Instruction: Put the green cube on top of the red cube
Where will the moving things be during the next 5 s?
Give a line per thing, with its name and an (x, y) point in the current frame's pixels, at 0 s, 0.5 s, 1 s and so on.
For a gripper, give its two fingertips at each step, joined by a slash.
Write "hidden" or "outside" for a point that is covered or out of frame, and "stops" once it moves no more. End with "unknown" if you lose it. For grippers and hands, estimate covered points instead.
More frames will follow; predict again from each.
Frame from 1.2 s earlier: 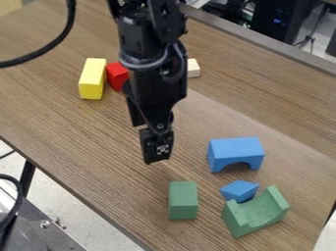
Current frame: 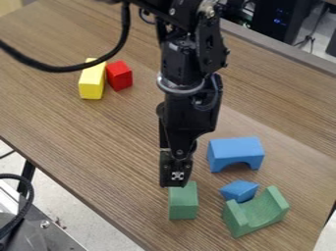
green cube: (183, 200) (183, 200) (183, 200) (183, 200) (183, 199) (182, 193) (163, 111) (146, 35) (133, 7) (126, 34) (123, 51)
black robot gripper: (174, 186)/(171, 160) (170, 200)/(168, 172) (163, 215)/(163, 186) (181, 217)/(177, 189) (197, 216)/(189, 190) (199, 207)/(190, 184) (184, 122)/(173, 104) outside outside (143, 40)/(131, 26) (140, 57)/(128, 43)

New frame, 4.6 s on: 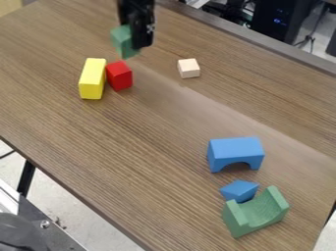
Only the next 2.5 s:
green cube: (125, 41) (122, 53) (120, 58) (117, 51) stops
black robot gripper: (143, 47)/(131, 34) (140, 59)/(127, 45) (137, 64)/(125, 50) (132, 54)/(118, 40) (126, 38)/(108, 21) (121, 26)/(99, 6)

